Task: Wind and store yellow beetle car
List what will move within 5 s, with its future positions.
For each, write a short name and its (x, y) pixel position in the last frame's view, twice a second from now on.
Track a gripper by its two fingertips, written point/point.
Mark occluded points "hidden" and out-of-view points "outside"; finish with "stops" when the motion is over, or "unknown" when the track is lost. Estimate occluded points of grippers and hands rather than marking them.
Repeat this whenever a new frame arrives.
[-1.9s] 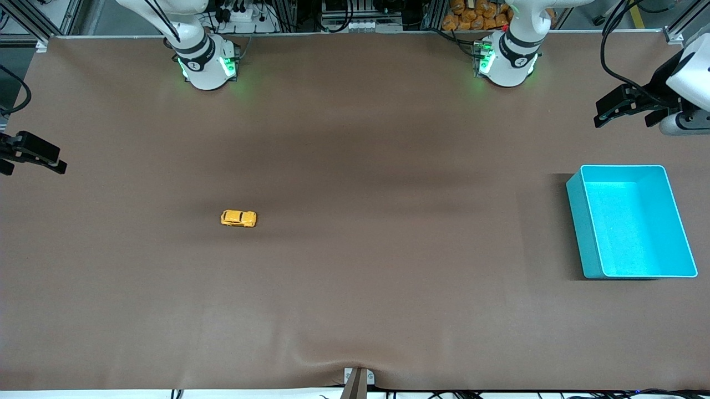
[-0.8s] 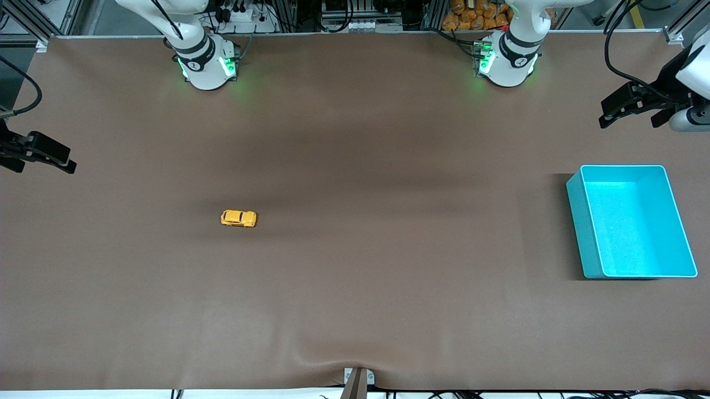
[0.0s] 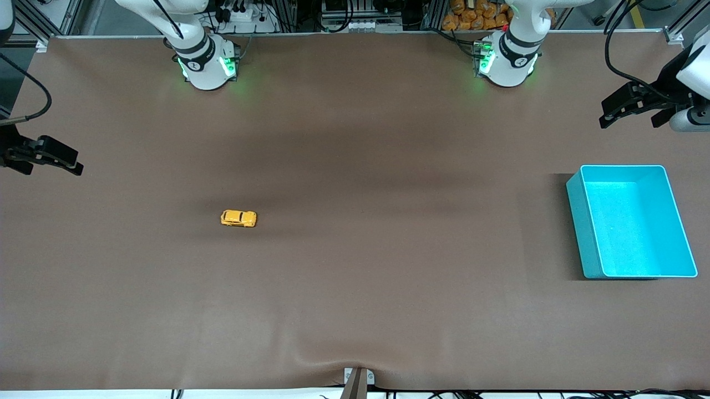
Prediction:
robot's left gripper: (603, 124)/(651, 123) (603, 124)/(651, 123) (603, 124)/(651, 123) (603, 124)/(650, 123) (585, 120)/(633, 122) (579, 119)/(627, 121) (591, 121)/(639, 121) stops
robot's right gripper: (33, 170)/(79, 170) (39, 155)/(85, 156) (43, 150)/(88, 151) (43, 150)/(88, 151) (44, 152)/(89, 153) (42, 152)/(88, 153) (40, 153)/(86, 153) (41, 153)/(88, 153) (48, 153)/(95, 152) stops

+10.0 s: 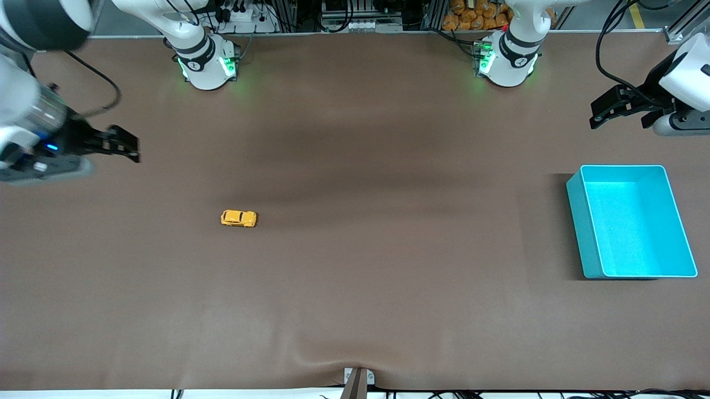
robot's right gripper: (93, 166)/(137, 159) (157, 193)/(192, 175) (184, 210)/(209, 187) (215, 214)/(230, 189) (223, 226)/(230, 202) (226, 227)/(231, 208) (233, 226)/(237, 208) (234, 225)/(238, 209) (234, 223)/(237, 212) (234, 223)/(236, 212) (223, 222)/(227, 212)

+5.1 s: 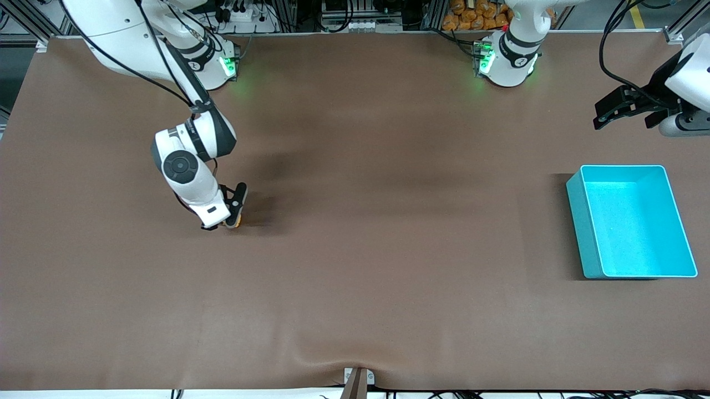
yellow beetle toy car: (224, 218) (212, 217) (196, 217) (181, 216) (167, 215) (156, 215) (181, 217) (297, 220) (479, 219) (543, 218) (543, 218)
robot's left gripper: (597, 125)/(645, 124) (583, 122)/(630, 123) (580, 122)/(627, 123) (579, 122)/(627, 123) (580, 122)/(628, 123) (575, 121)/(623, 123) (578, 121)/(627, 123) (579, 122)/(628, 123) (576, 121)/(625, 123) (562, 118)/(611, 121) (562, 118)/(611, 121)
robot's right gripper: (219, 222)/(223, 211) (206, 221)/(209, 210) (189, 221)/(192, 210) (173, 220)/(175, 209) (159, 220)/(162, 209) (147, 219)/(150, 208) (135, 225)/(141, 205) (97, 226)/(107, 195) (72, 220)/(83, 189) (37, 232)/(55, 199) (24, 235)/(50, 201)

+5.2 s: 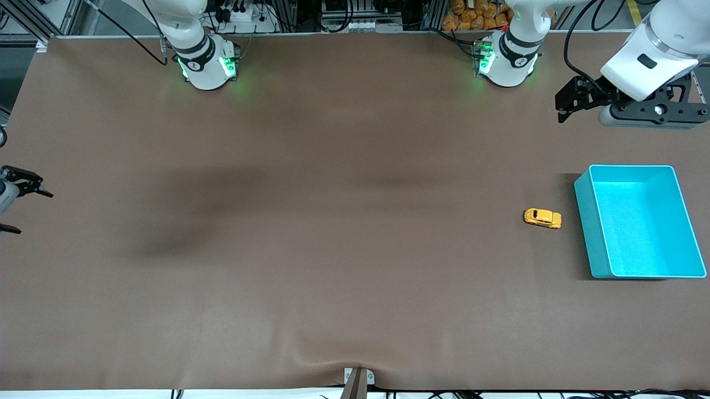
robot's left gripper: (562, 118)/(611, 121) (566, 119)/(615, 122) (565, 119)/(615, 122) (563, 118)/(613, 121) (556, 117)/(605, 120) (563, 118)/(612, 121) (577, 136)/(624, 136) (595, 172)/(634, 167) (546, 185)/(587, 178) (530, 213)/(561, 198) (527, 225)/(548, 204)
robot's right gripper: (18, 229)/(48, 195) (32, 211)/(67, 181) (23, 206)/(63, 182) (6, 189)/(52, 175) (10, 176)/(57, 173) outside/(46, 158) (5, 143)/(54, 146) stops

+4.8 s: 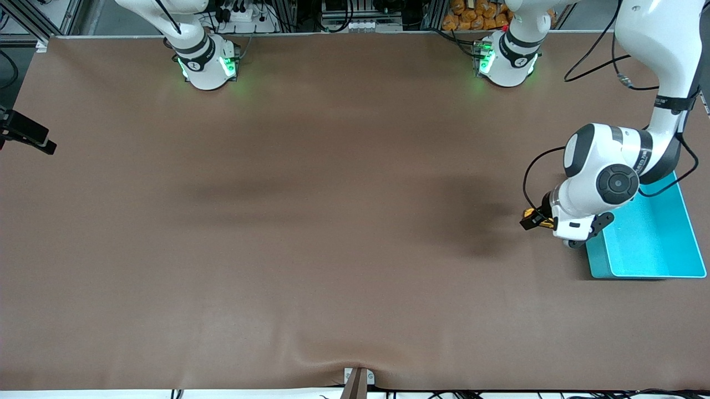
yellow beetle toy car: (543, 218) (543, 218) (543, 218) (543, 218) (541, 220) (538, 225) (562, 226) (590, 227) (618, 228) (641, 232) (645, 233)
robot's left gripper: (525, 221)/(550, 203) (534, 229)/(549, 206) (542, 229)/(550, 204) (537, 230)/(544, 206) (537, 228)/(540, 215) (532, 232)/(536, 220) (550, 233)/(556, 221) (584, 234)/(593, 223) (608, 231)/(619, 223) (633, 233)/(646, 228) (636, 233)/(651, 231)

